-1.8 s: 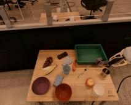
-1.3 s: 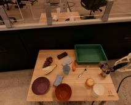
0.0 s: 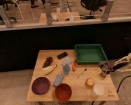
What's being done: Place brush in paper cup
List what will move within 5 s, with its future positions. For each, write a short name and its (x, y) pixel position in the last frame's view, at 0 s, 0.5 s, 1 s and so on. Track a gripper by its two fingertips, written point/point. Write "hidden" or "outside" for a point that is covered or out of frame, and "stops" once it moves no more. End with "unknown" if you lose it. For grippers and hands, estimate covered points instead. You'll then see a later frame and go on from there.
brush with black handle: (112, 67) (108, 67) (105, 70) (106, 75) (109, 78) (111, 83) (112, 86) (113, 88) (115, 92) (118, 98) (118, 99)
robot's right gripper: (117, 69)/(116, 67) (113, 69)/(112, 68) (110, 72)/(109, 71) (113, 78)/(112, 76) (116, 81)/(115, 80) (119, 87)/(118, 85) (121, 91)/(120, 90) (122, 93)/(121, 91) (123, 94)/(121, 92) (130, 104)/(129, 102) outside/(129, 104)

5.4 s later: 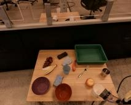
brush with black handle: (117, 99) (113, 92) (108, 86) (108, 86) (112, 88) (113, 90) (112, 91) (111, 91) (110, 91) (109, 90) (108, 91)
robot's right gripper: outside/(128, 104) (121, 97)/(120, 95) (114, 89)/(112, 88) (115, 89)/(114, 87) (120, 93)/(119, 91) (122, 95)/(120, 93) (121, 96)/(119, 94) (119, 96)/(118, 94) (118, 95)/(117, 93) (117, 94)/(116, 93) (116, 95)/(115, 93)

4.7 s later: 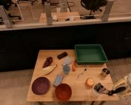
brush with black handle: (109, 90) (108, 91) (107, 91) (106, 92) (104, 92) (102, 92) (100, 92) (101, 93) (101, 93) (101, 93) (99, 91)
white paper cup: (98, 90) (98, 90) (99, 90) (99, 91) (98, 91) (96, 91) (95, 91) (95, 92) (95, 92) (95, 92) (94, 91)
robot's right gripper: (117, 94)/(115, 93) (116, 95)/(115, 93) (114, 95)/(113, 93) (112, 96)/(111, 94) (109, 96)/(108, 95) (110, 100)/(101, 90) (111, 100)/(98, 88) (111, 99)/(98, 87) (111, 98)/(98, 85) (111, 98)/(98, 85) (108, 94)/(96, 82)

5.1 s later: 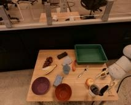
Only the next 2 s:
brush with black handle: (98, 91) (95, 88) (95, 87) (93, 88) (88, 88)
white paper cup: (94, 91) (93, 90) (93, 90) (92, 90) (90, 91)
robot's right gripper: (107, 93)/(95, 81) (100, 87)/(89, 76) (100, 86)/(89, 74) (98, 86)/(86, 75) (91, 84)/(80, 73)

